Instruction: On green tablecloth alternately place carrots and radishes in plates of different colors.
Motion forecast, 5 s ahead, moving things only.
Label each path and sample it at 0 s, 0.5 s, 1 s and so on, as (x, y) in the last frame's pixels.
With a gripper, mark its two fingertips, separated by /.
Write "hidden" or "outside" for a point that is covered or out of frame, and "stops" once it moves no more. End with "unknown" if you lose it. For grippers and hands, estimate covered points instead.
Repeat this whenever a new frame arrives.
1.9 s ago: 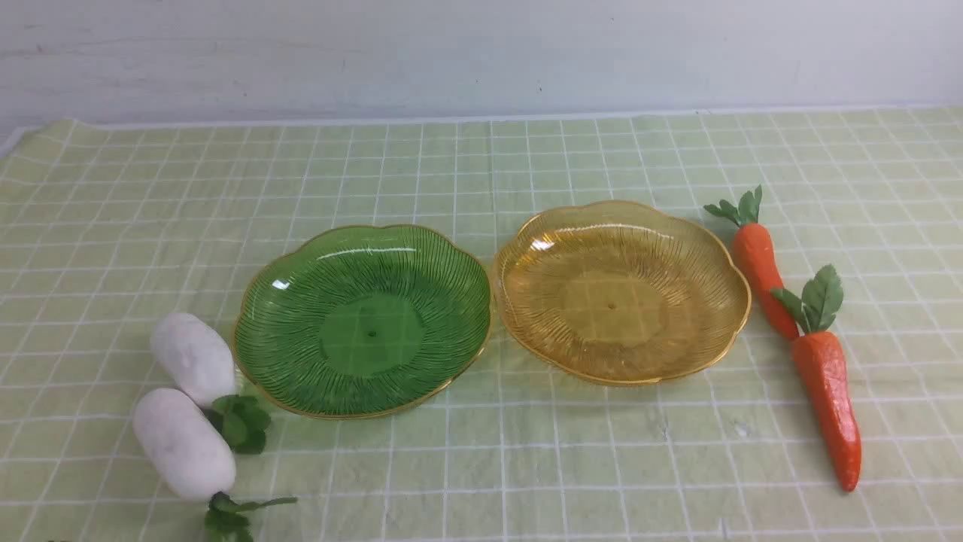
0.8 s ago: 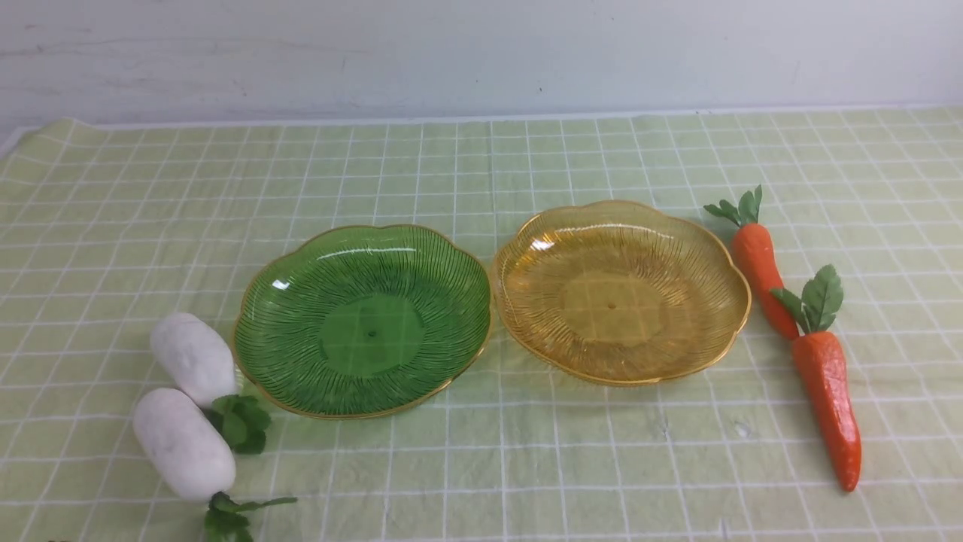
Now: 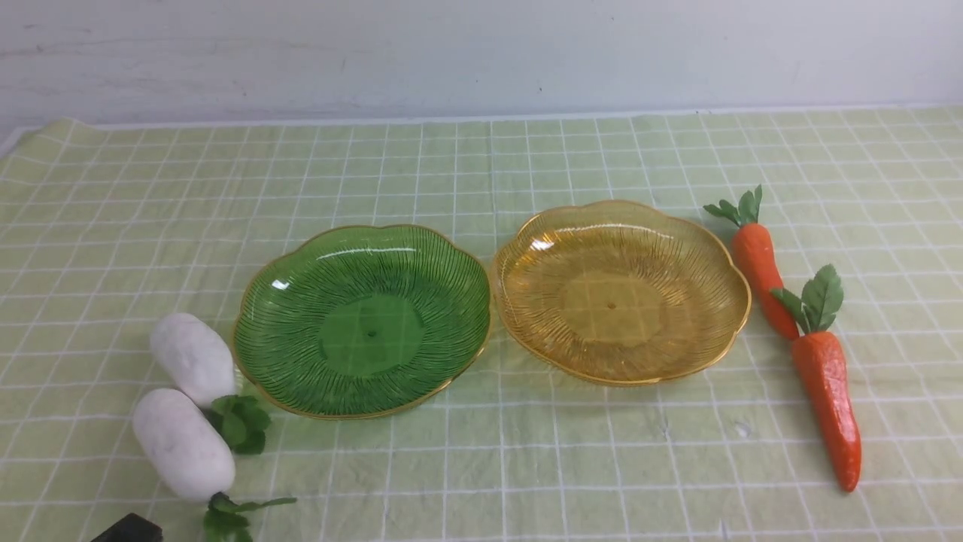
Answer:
large orange carrot: (826, 382) (826, 382) (826, 382) (826, 382) (826, 382) (816, 376) (778, 267) (730, 192) (645, 263) (626, 283) (626, 283)
robot's left gripper: (142, 530)/(142, 530) (212, 525)/(212, 525) outside outside outside outside outside outside stops
robot's right gripper: outside outside (889, 469)/(889, 469) (862, 391)/(869, 390) (817, 413)/(862, 407) (817, 434)/(850, 430) (808, 350)/(834, 351) (713, 232)/(732, 234) (715, 252)/(761, 258) (757, 275)/(805, 278) (763, 304)/(795, 303)

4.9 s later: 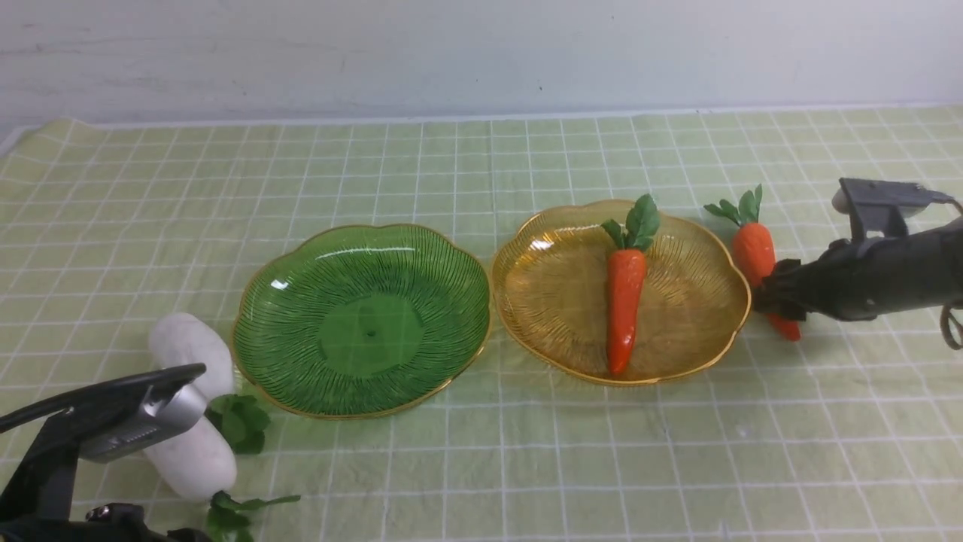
orange carrot: (758, 265) (790, 209) (728, 237) (665, 265) (616, 288) stops
white radish: (193, 459) (193, 459) (193, 459) (193, 459) (193, 459) (193, 459) (193, 459) (193, 459) (193, 459) (189, 462) (119, 451)
robot's left gripper: outside outside outside outside outside outside outside/(170, 540) (110, 517)/(169, 505) (140, 464)/(209, 439) (157, 467)/(222, 440) (70, 503)/(141, 489)
robot's right gripper: (756, 303)/(799, 302) (784, 245)/(802, 249) (686, 267)/(706, 273) (672, 245)/(698, 272) (793, 305)/(794, 305) (923, 388)/(923, 388) outside outside outside outside outside

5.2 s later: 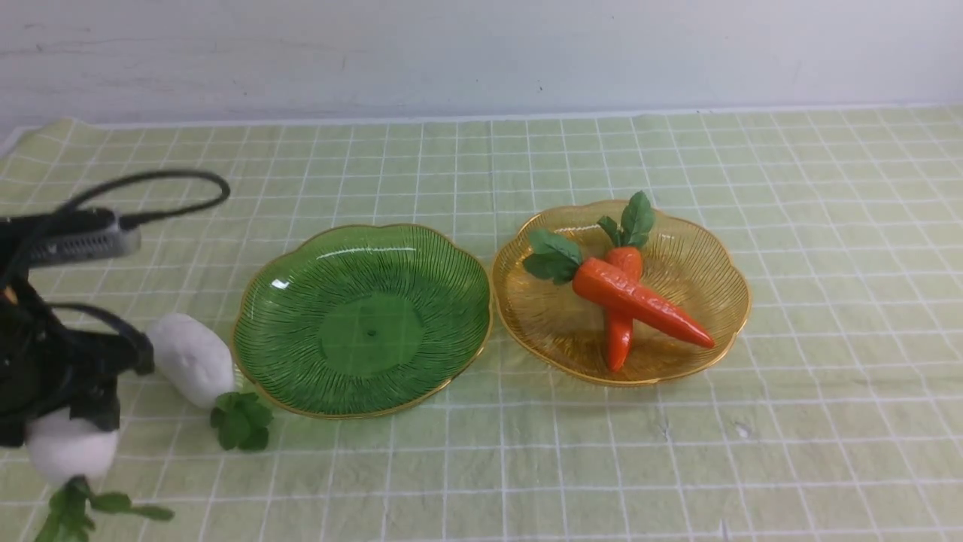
white radish: (74, 443) (264, 364) (336, 351) (346, 354) (346, 354) stops
white radish: (205, 376) (205, 376) (205, 376) (205, 376) (202, 382) (222, 368) (249, 348) (270, 335) (276, 346) (280, 355) (280, 355)
robot's left gripper: (30, 417)/(107, 403) (236, 346)/(291, 338) (314, 330)/(370, 325) (167, 294)/(239, 281) (130, 353)/(195, 323) (106, 359)/(170, 348) (181, 279)/(241, 279) (254, 281)/(310, 289) (259, 290)/(293, 295) (268, 265)/(268, 265) (269, 264)/(269, 264)

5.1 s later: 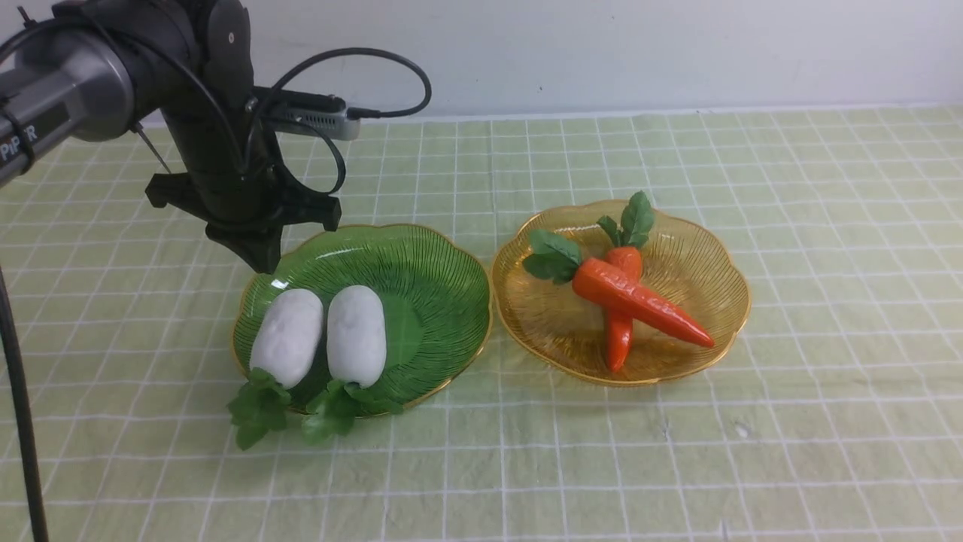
robot's left gripper: (269, 264)/(269, 264) (258, 231)/(258, 231) (200, 118)/(200, 118) outside outside outside outside outside outside (76, 497)/(76, 497) outside

